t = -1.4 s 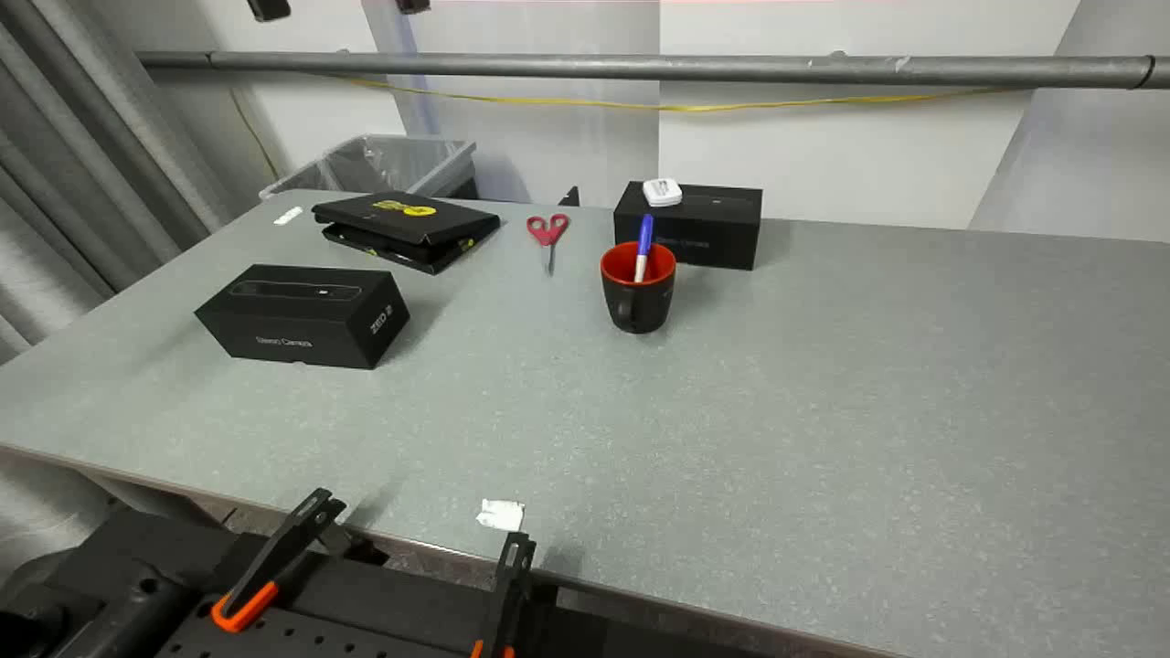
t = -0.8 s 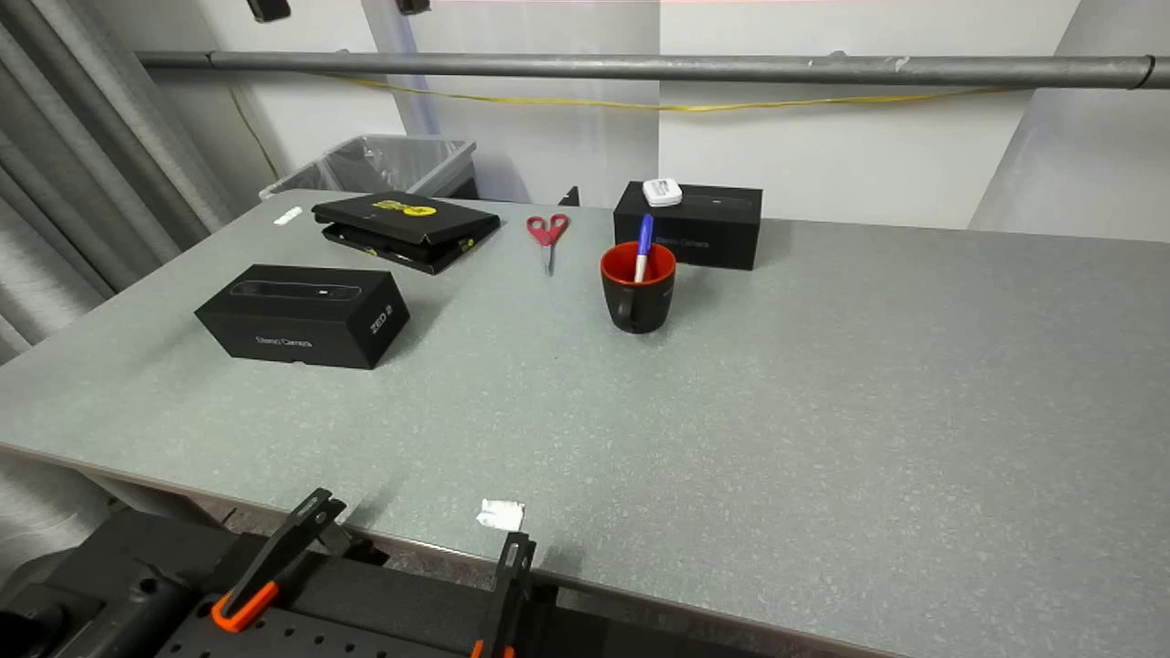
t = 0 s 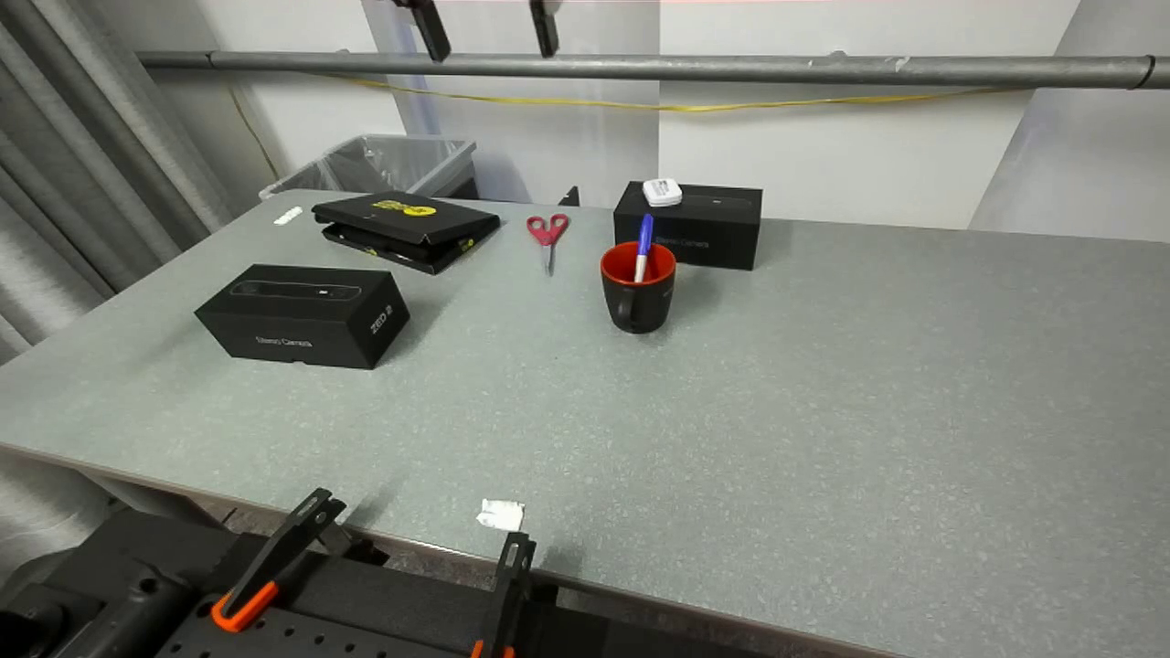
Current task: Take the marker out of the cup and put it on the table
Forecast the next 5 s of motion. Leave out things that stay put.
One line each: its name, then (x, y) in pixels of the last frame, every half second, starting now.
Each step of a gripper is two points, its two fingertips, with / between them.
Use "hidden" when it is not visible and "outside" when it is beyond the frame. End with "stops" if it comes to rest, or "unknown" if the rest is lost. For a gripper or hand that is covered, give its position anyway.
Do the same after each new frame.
white marker with blue cap: (642, 267) (642, 267) (642, 267) (642, 267) (642, 267) (642, 267) (644, 258) (631, 214) (590, 224) (536, 300) (528, 336)
gripper: (548, 47)/(447, 55) (603, 74)/(513, 75) (623, 120)/(540, 124) (654, 208)/(582, 209) (674, 221)/(606, 222) (670, 231)/(623, 231) (657, 228)/(648, 228) (659, 183)/(650, 183) (588, 123)/(578, 123) (531, 250)/(522, 251) (541, 306)/(531, 308)

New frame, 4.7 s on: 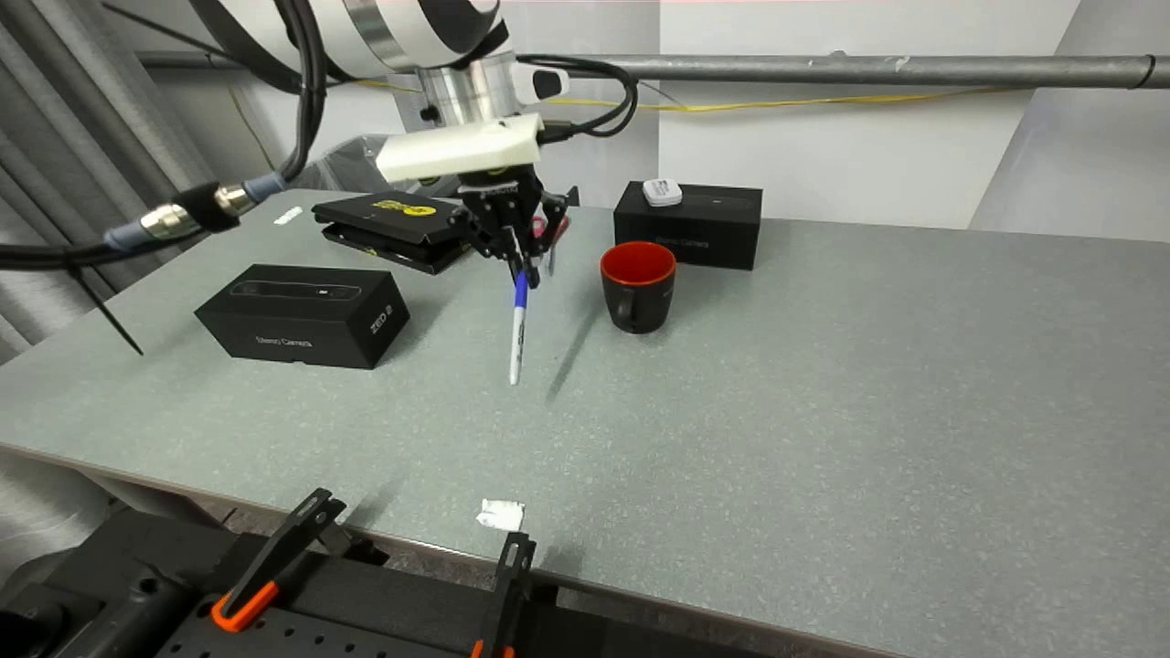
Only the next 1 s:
white marker with blue cap: (517, 325) (533, 341) (548, 357)
gripper: (533, 282)/(524, 283) (550, 306)/(529, 311) (569, 293)/(511, 308)

